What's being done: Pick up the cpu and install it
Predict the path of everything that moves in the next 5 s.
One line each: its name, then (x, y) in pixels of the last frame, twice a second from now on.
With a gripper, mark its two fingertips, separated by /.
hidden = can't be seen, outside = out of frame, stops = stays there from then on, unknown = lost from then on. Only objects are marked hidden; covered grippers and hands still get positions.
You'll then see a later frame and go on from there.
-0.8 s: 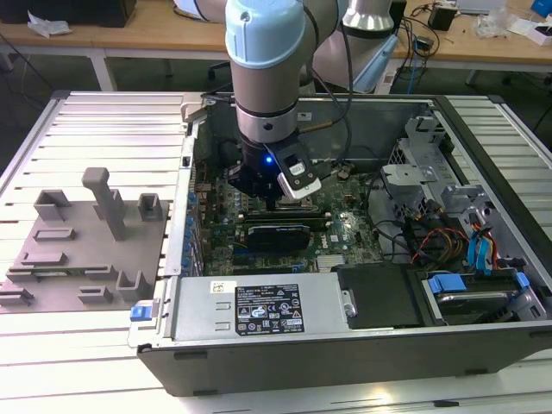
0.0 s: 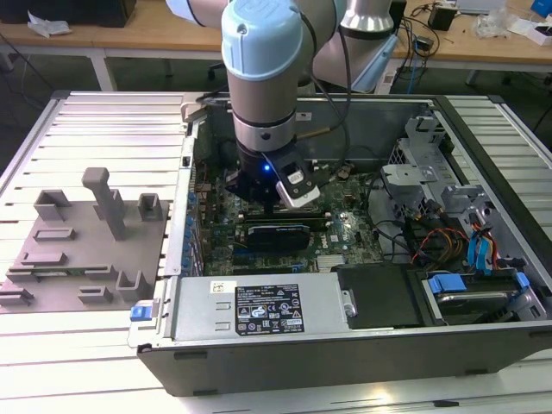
gripper: (269, 211)/(269, 211) (269, 211)/(269, 211) (268, 210)/(268, 210) (267, 208)/(267, 208) (266, 208)/(266, 208) (266, 208)/(265, 208) (265, 208)/(264, 208) (266, 202)/(266, 202) (276, 206)/(276, 206) (290, 202)/(289, 202) (289, 193)/(289, 193)

